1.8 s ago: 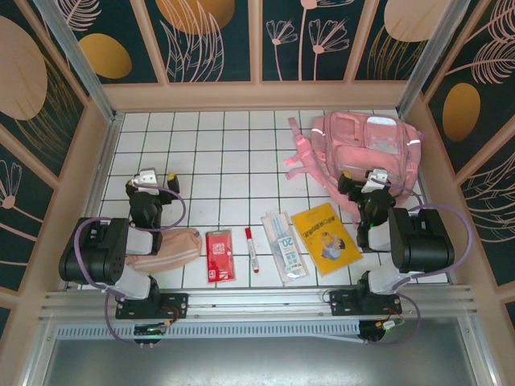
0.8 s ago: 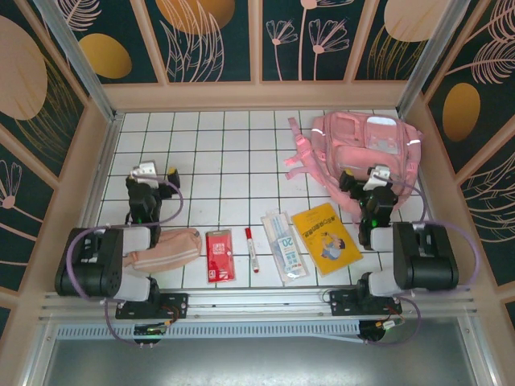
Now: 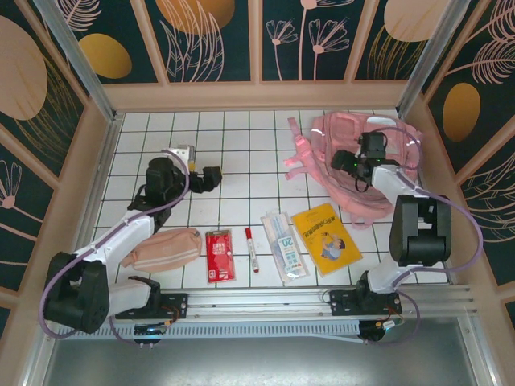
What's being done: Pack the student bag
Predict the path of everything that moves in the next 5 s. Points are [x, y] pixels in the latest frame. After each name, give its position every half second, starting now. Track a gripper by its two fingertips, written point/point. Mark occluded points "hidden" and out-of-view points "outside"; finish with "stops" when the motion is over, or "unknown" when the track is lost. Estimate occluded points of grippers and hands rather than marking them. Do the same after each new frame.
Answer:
pink backpack: [364, 163] [358, 158] [301, 150] [262, 147] [253, 146] [243, 146] [241, 147] [242, 147] [244, 148] [246, 147] [250, 145]
robot's left gripper: [195, 165]/[218, 168] [216, 179]/[236, 180] [221, 173]/[241, 168] [212, 188]/[233, 178] [207, 177]/[219, 169] [175, 171]/[191, 160] [186, 194]/[203, 181] [196, 189]/[204, 182] [203, 184]/[204, 183] [208, 179]/[209, 178] [212, 180]/[213, 179]
robot's right gripper: [337, 162]/[359, 170] [335, 162]/[336, 162] [261, 130]/[270, 134] [312, 132]/[323, 139] [281, 164]/[285, 166] [245, 167]/[253, 169] [285, 172]/[293, 168] [281, 169]/[282, 167] [283, 172]/[283, 172] [283, 186]/[287, 182] [293, 180]/[300, 172]

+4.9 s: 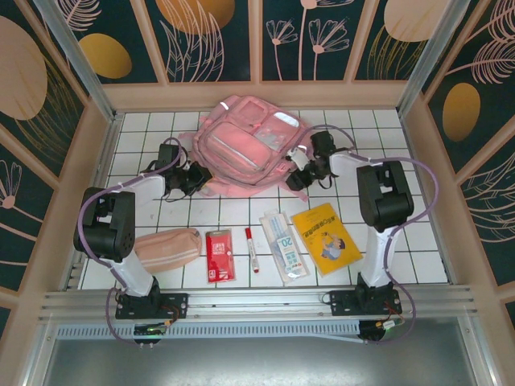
pink backpack: [249, 146] [253, 145] [254, 143] [255, 142] [256, 142] [259, 146] [267, 157] [268, 157] [266, 156] stops
robot's left gripper: [210, 179]/[211, 179] [214, 174]/[215, 173] [215, 165]/[216, 164] [216, 164]/[217, 163] [216, 160]/[217, 159] [217, 172]/[218, 171] [212, 182]/[219, 175] [222, 196]/[231, 194] [239, 202]/[246, 206] [241, 197]/[247, 204] [244, 198]/[244, 198]
robot's right gripper: [288, 184]/[294, 178] [291, 176]/[297, 168] [294, 172]/[295, 171] [294, 175]/[294, 175] [284, 178]/[284, 178] [259, 192]/[259, 192] [247, 210]/[249, 204] [261, 210]/[261, 195] [258, 198]/[258, 198] [252, 195]/[252, 195] [254, 193]/[254, 193]

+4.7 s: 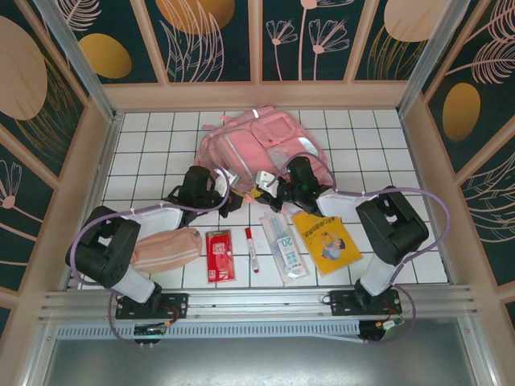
pink backpack: [262, 155] [265, 155] [265, 156] [265, 156] [276, 155] [282, 158] [291, 156] stops
robot's left gripper: [245, 198]/[245, 198] [243, 196]/[248, 203] [244, 196]/[247, 199] [240, 197]/[240, 197] [222, 180]/[222, 180] [240, 182]/[240, 182] [205, 160]/[205, 160] [255, 180]/[260, 189] [262, 191]/[267, 198] [259, 188]/[262, 190] [242, 182]/[242, 182]
robot's right gripper: [251, 195]/[251, 195] [257, 194]/[257, 194] [253, 196]/[253, 196] [257, 199]/[257, 199] [281, 193]/[281, 192] [254, 195]/[258, 181] [282, 189]/[282, 189] [276, 191]/[276, 191] [273, 193]/[273, 193] [270, 193]/[270, 193] [277, 192]/[277, 192]

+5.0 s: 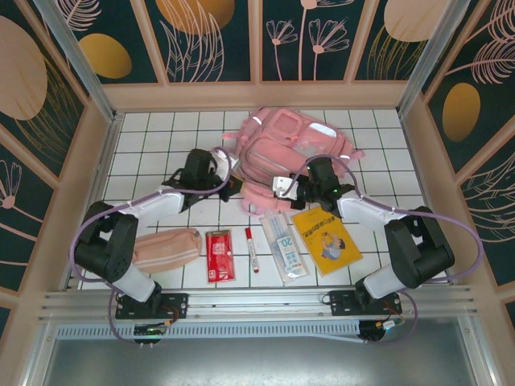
pink backpack: [291, 158] [291, 162] [290, 165] [284, 161] [286, 164] [288, 167] [291, 167] [290, 157] [274, 157] [260, 156] [253, 150]
robot's left gripper: [242, 182]/[242, 182] [248, 186]/[248, 186] [235, 180]/[235, 180] [226, 160]/[226, 160] [213, 160]/[222, 167] [251, 158]/[254, 174] [267, 167]/[265, 184] [270, 158]/[270, 158] [253, 125]/[253, 125] [236, 124]/[236, 124] [232, 135]/[232, 135]
robot's right gripper: [277, 192]/[277, 192] [256, 191]/[261, 175] [264, 191]/[264, 190] [279, 183]/[279, 183] [283, 184]/[287, 168] [337, 149]/[358, 158] [328, 166]/[346, 180] [319, 172]/[335, 183] [305, 182]/[317, 189] [298, 178]/[308, 185] [305, 190]/[324, 195]

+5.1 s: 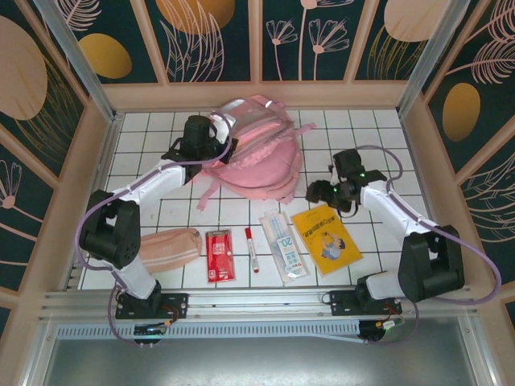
pink backpack: [253, 149] [249, 147] [244, 147] stops
yellow book: [327, 239] [325, 235] [325, 211] [325, 210] [326, 210] [326, 211] [327, 212] [327, 211] [327, 211] [330, 207] [328, 204]
robot's left gripper: [234, 138]/[234, 138] [238, 145]/[244, 149] [283, 164]/[289, 172] [303, 193]/[310, 200] [307, 192]/[313, 197] [303, 201]/[308, 204] [308, 209]/[312, 213] [327, 163]/[335, 172] [316, 180]/[323, 189] [310, 198]/[316, 205] [313, 197]/[321, 200]
robot's right gripper: [310, 198]/[330, 204] [322, 227]/[334, 234] [324, 191]/[339, 200] [350, 208]/[362, 223] [342, 219]/[353, 237] [351, 203]/[359, 218] [352, 198]/[358, 214] [359, 188]/[369, 207] [336, 211]/[344, 231] [348, 190]/[355, 203] [350, 197]/[359, 208]

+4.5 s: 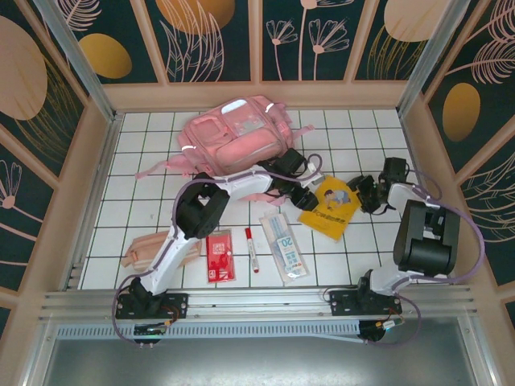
yellow book: [330, 207] [328, 204] [326, 201] [323, 198] [315, 166] [307, 152] [299, 149] [351, 126] [354, 134] [343, 150] [336, 171]
robot's left gripper: [309, 199]/[315, 206] [313, 196]/[322, 199] [308, 196]/[318, 197] [316, 196]/[321, 195] [309, 165]/[311, 165] [300, 142]/[302, 140] [290, 152]/[291, 148] [262, 150]/[274, 151] [274, 173]/[283, 178] [277, 167]/[277, 167] [280, 139]/[291, 145]
robot's right gripper: [349, 188]/[356, 201] [350, 200]/[358, 210] [343, 209]/[347, 212] [336, 205]/[338, 207] [334, 183]/[345, 192] [315, 166]/[316, 186] [311, 161]/[311, 162] [361, 134]/[361, 136] [366, 143]/[367, 146] [353, 156]/[354, 158] [347, 175]/[349, 176]

